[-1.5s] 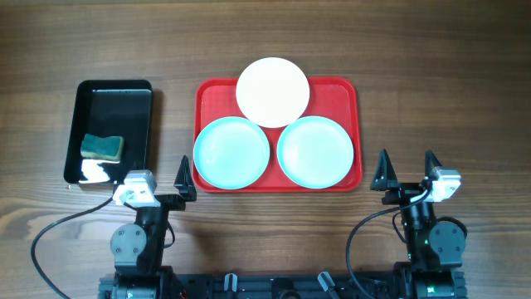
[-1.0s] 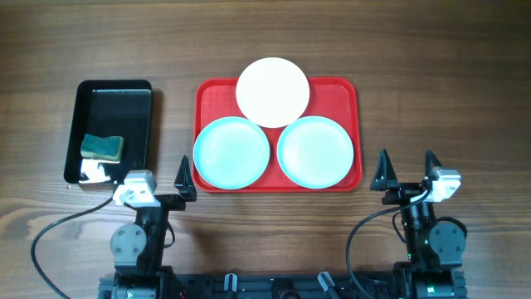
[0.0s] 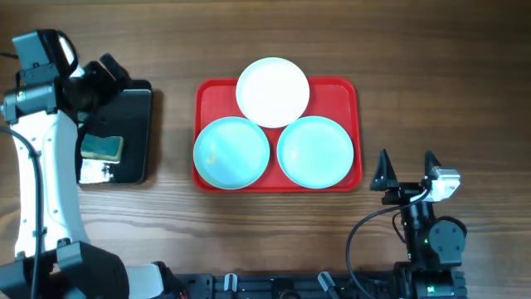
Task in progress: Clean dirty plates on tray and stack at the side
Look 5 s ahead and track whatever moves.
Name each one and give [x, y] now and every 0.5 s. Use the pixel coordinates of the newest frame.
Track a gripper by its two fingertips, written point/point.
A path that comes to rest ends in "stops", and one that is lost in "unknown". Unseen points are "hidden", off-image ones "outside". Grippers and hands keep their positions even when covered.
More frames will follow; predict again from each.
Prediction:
green and yellow sponge: [102, 148] [103, 146] [104, 145] [109, 136] [111, 136] [107, 113] [116, 112] [114, 116] [116, 116] [125, 116] [224, 145]
robot's left gripper: [89, 100]/[124, 73] [95, 145]/[103, 112] [97, 152]/[101, 133] [116, 154]/[121, 118] [115, 153]/[120, 116] [94, 106]/[94, 106] [123, 119]/[123, 119] [111, 106]/[111, 106] [113, 108]/[113, 108] [124, 107]/[124, 107] [226, 137]/[227, 137]
robot's right gripper: [384, 151]/[426, 151] [384, 151]/[426, 151] [384, 151]/[426, 151] [384, 151]/[426, 151] [384, 151]/[426, 151] [384, 151]/[426, 151] [395, 145]/[438, 147] [335, 36]/[363, 25] [253, 131]/[269, 123] [261, 141]/[267, 139] [266, 132]/[266, 132]

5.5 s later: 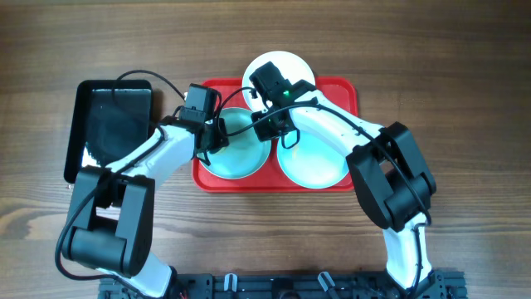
green and yellow sponge: [216, 142] [222, 140] [230, 137] [222, 125] [147, 84] [135, 115] [135, 115] [135, 115] [160, 117] [215, 116] [227, 119]
light teal plate: [235, 143] [235, 143] [235, 144] [235, 141] [237, 130] [257, 84] [396, 57] [414, 74] [411, 83] stops
white plate: [279, 86] [279, 86] [279, 86] [279, 86] [279, 86] [279, 86] [279, 86] [279, 86] [270, 96] [250, 121] [247, 125]
robot's left gripper: [216, 138]/[216, 138] [221, 140]/[234, 139] [223, 138]/[223, 138] [240, 135]/[240, 135] [168, 88]/[168, 88] [128, 107]/[128, 107] [128, 108]/[128, 108] [128, 107]/[128, 107] [129, 108]/[129, 108] [207, 110]/[207, 110] [207, 127]/[207, 127]
robot's right gripper: [267, 131]/[267, 131] [268, 132]/[268, 132] [268, 132]/[268, 132] [268, 133]/[268, 132] [267, 124]/[267, 124] [220, 59]/[220, 58] [429, 44]/[429, 44] [353, 72]/[380, 74] [308, 86]/[313, 86] [271, 116]/[272, 116] [275, 115]/[275, 115]

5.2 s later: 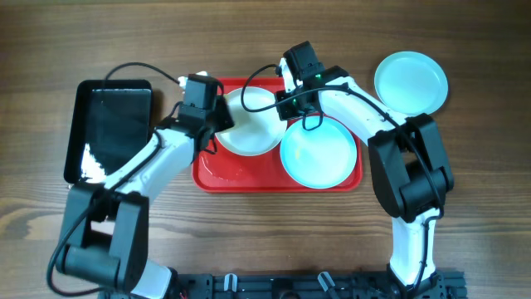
green and yellow sponge: [221, 120] [218, 118] [218, 111] [136, 81] [134, 93] [132, 106] [131, 111] stops
white plate: [251, 121] [241, 124] [244, 133] [254, 115] [265, 105] [276, 95] [275, 95] [265, 100] [332, 93] [399, 85] [412, 83]
light blue plate: [319, 152] [319, 152] [319, 152] [319, 152] [320, 152] [321, 152] [322, 152] [322, 152] [322, 152] [322, 152] [307, 152]
robot's left gripper: [220, 112]/[220, 112] [189, 95]/[189, 95] [208, 122]/[208, 122] [126, 99]/[126, 99] [120, 107]/[121, 107] stops
robot's right gripper: [284, 110]/[284, 110] [272, 115]/[273, 115] [268, 117]/[268, 116] [268, 56]/[268, 55] [334, 56]/[365, 51] [305, 89]/[321, 87] [250, 56]/[250, 55] [260, 67]/[260, 66] [470, 67]/[471, 67] [343, 103]/[363, 101] [337, 135]/[350, 131]

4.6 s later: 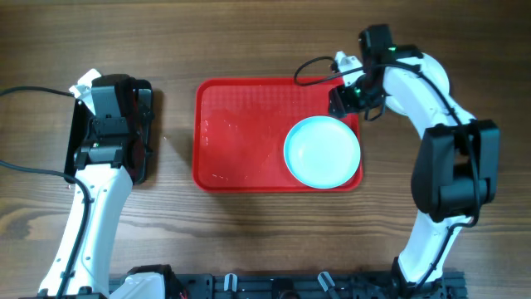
green and yellow sponge: [131, 111] [131, 111] [131, 111] [166, 98] [216, 99] [247, 115] [244, 127] [213, 110] [140, 98] [111, 138] [112, 139]
light blue plate: [322, 152] [304, 152] [296, 152] [285, 128] [272, 115] [263, 119] [254, 124] [254, 125] [267, 115] [290, 100] [289, 99]
robot's left gripper: [122, 105]/[122, 105] [121, 103]/[121, 103] [121, 101]/[122, 101] [129, 97]/[129, 97] [227, 94]/[227, 94] [260, 111]/[260, 111] [214, 108]/[214, 108] [218, 124]/[219, 124] [91, 118]/[91, 118] [102, 133]/[103, 132] [70, 124]/[93, 87]
robot's right gripper: [332, 112]/[351, 106] [330, 128]/[338, 125] [326, 152]/[339, 152] [316, 123]/[317, 123] [297, 111]/[312, 107] [292, 117]/[292, 117] [285, 120]/[286, 120] [288, 119]/[288, 119] [286, 72]/[286, 72] [272, 43]/[272, 42] [316, 77]/[332, 70]

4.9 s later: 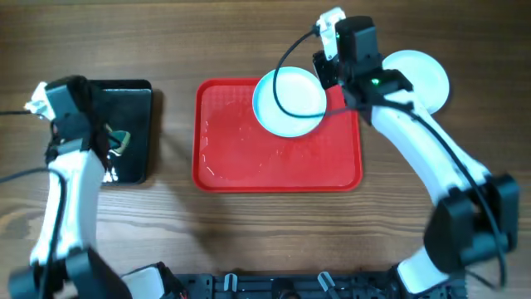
light blue plate: [290, 101] [285, 87] [280, 73] [342, 60] [405, 78] [412, 83] stops
robot's left gripper: [78, 129]/[98, 97] [73, 127]/[97, 91] [73, 127]/[97, 91] [74, 127]/[97, 91] [74, 127]/[97, 91] [74, 127]/[97, 91] [74, 127]/[97, 91] [74, 127]/[98, 91] [74, 127]/[98, 91] [133, 160]/[172, 148] [144, 158]/[187, 159]
robot's right gripper: [320, 56]/[337, 48] [310, 92]/[310, 92] [291, 39]/[291, 39] [375, 38]/[375, 38] [442, 80]/[464, 90] [366, 111]/[408, 118] [364, 115]/[405, 115] [374, 154]/[417, 149] stops

